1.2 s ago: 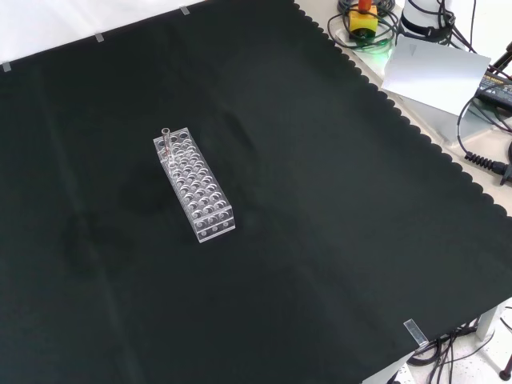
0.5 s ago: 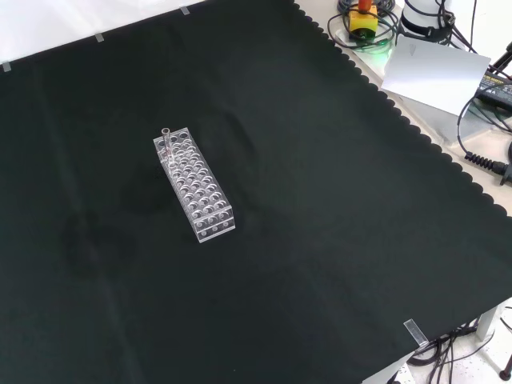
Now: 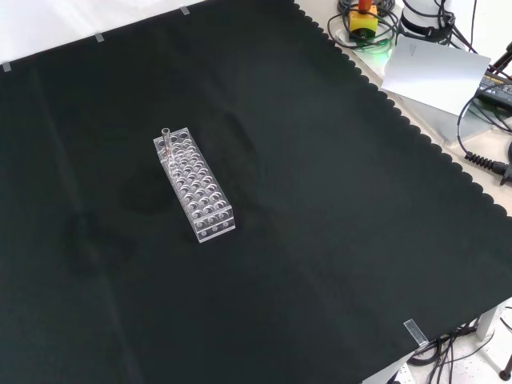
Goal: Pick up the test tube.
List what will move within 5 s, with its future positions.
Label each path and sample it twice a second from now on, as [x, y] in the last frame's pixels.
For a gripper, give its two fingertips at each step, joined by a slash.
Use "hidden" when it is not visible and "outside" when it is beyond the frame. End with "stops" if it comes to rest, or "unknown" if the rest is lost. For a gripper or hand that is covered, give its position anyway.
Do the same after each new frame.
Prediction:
clear glass test tube: [170, 153] [170, 153] [170, 153] [170, 153] [170, 153] [170, 153] [170, 153] [171, 156] [175, 156] [176, 152] [172, 142]
robot gripper: outside outside outside [147, 70]/[210, 78] [145, 96]/[203, 101] [143, 122]/[197, 123] [146, 135]/[191, 133] [153, 146]/[192, 145] [162, 148]/[191, 148] [165, 145]/[186, 146] [160, 134]/[179, 138]

